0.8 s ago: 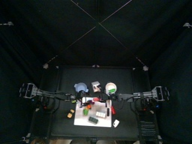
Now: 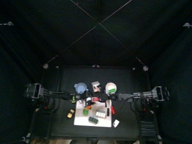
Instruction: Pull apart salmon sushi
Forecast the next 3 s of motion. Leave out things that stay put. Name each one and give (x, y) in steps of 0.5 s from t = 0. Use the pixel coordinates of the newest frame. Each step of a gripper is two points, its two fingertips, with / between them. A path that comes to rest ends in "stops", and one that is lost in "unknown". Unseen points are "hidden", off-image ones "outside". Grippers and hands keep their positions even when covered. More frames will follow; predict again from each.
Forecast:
white sushi rice piece: (95, 99) (95, 99) (95, 99) (94, 98) (94, 98) (92, 98) (92, 98)
left gripper: (95, 103)/(94, 94) (94, 102)/(93, 94) (94, 101)/(93, 95) (93, 100)/(93, 96) (93, 100)/(93, 96) (92, 101)/(92, 96) (91, 101)/(91, 96)

